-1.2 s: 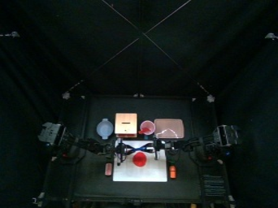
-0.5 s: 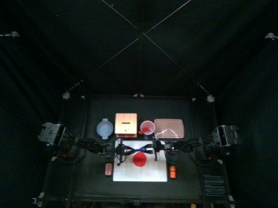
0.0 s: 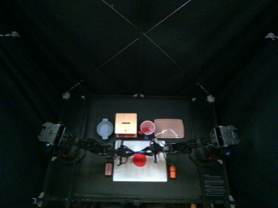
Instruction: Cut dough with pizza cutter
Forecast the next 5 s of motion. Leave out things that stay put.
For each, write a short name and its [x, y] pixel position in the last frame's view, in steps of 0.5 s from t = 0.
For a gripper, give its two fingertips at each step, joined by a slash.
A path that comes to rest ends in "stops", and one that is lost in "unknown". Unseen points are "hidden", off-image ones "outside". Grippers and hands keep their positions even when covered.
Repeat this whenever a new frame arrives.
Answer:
blue rolling pin: [139, 152] [139, 157] [139, 158] [139, 158] [139, 158] [139, 157] [139, 157] [140, 158] [143, 158] [145, 158] [148, 159]
robot's left gripper: [133, 154]/[132, 159] [133, 158]/[132, 163] [133, 160]/[132, 165] [134, 158]/[132, 163] [134, 156]/[132, 161] [134, 156]/[133, 161] [134, 156]/[133, 161] [136, 156]/[135, 161] [138, 156]/[137, 161] [140, 156]/[139, 161] [143, 156]/[142, 161]
robot's right gripper: [143, 157]/[143, 154] [144, 161]/[144, 158] [145, 162]/[145, 160] [145, 162]/[144, 159] [145, 162]/[144, 159] [145, 162]/[145, 159] [145, 162]/[145, 159] [147, 163]/[147, 160] [150, 163]/[149, 160] [152, 163]/[151, 160] [155, 163]/[154, 160]

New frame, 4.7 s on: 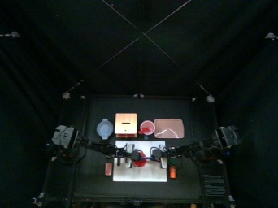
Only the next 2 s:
blue rolling pin: [146, 158] [149, 159] [152, 159] [155, 159] [157, 159]
robot's left gripper: [141, 156]/[140, 161] [144, 156]/[143, 161] [147, 157]/[146, 162] [149, 157]/[149, 162] [151, 157]/[151, 162]
robot's right gripper: [153, 163]/[152, 160] [156, 163]/[155, 161] [158, 163]/[158, 161] [162, 163]/[161, 161] [164, 164]/[163, 161]

